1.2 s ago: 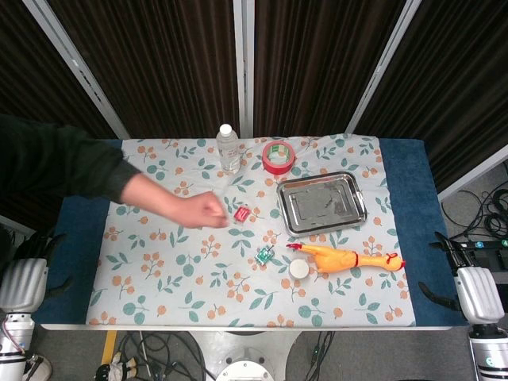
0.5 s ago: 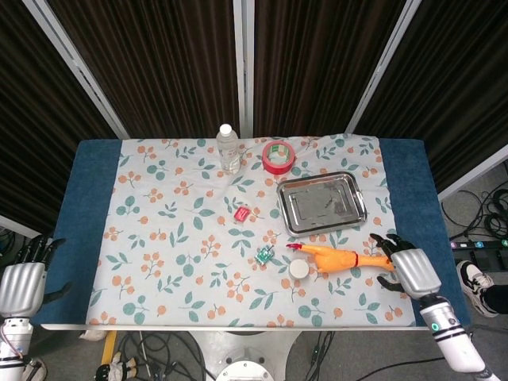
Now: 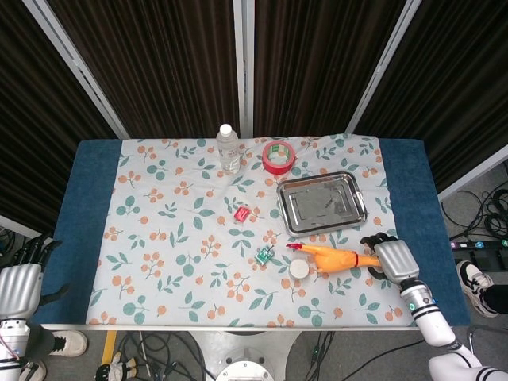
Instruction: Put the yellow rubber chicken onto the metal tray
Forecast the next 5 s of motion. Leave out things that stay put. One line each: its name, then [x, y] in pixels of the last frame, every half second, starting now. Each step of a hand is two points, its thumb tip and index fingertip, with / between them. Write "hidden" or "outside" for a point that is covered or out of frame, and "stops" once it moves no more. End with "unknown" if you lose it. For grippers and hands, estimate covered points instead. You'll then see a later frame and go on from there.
yellow rubber chicken: [345, 260] [339, 256] [318, 252] [266, 225] [216, 213] [199, 212] [196, 214] [197, 215] [198, 213] [198, 211] [199, 209]
left robot hand: [69, 286]/[62, 241] [74, 281]/[69, 237] [123, 261]/[124, 214] [173, 249]/[179, 196] [187, 237]/[194, 187] [190, 238]/[198, 188] [202, 229]/[198, 188] [198, 226]/[195, 200] [194, 224]/[192, 202] [193, 223]/[192, 195] [191, 222]/[191, 189]
right robot hand: [368, 268]/[360, 242] [359, 264]/[353, 247] [345, 252]/[333, 237] [291, 227]/[283, 211] [243, 213]/[236, 199] [229, 213]/[222, 199] [224, 217]/[218, 203] [224, 218]/[219, 204] [227, 219]/[222, 205] [228, 219]/[224, 205] [230, 216]/[225, 203]

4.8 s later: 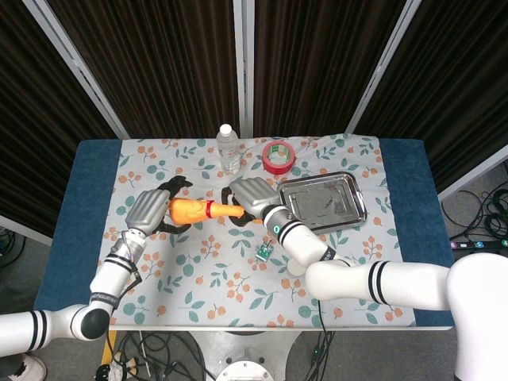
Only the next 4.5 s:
yellow rubber chicken: [198, 210] [199, 207] [201, 208] [206, 207] [240, 199] [305, 199] [322, 206] [333, 204] [338, 205] [339, 206]
left robot hand: [191, 225]/[192, 184] [190, 219]/[190, 197] [192, 221]/[191, 194] [189, 225]/[190, 178] [173, 228]/[171, 174] [151, 232]/[145, 179] [148, 232]/[140, 179] [148, 234]/[140, 181] [144, 232]/[135, 178] [110, 245]/[104, 192]
right robot hand: [229, 217]/[225, 203] [231, 215]/[226, 202] [233, 216]/[228, 202] [238, 214]/[234, 201] [271, 210]/[266, 196] [330, 212]/[327, 197] [344, 218]/[341, 201] [354, 222]/[348, 197] [363, 219]/[354, 174] [394, 237]/[388, 193]

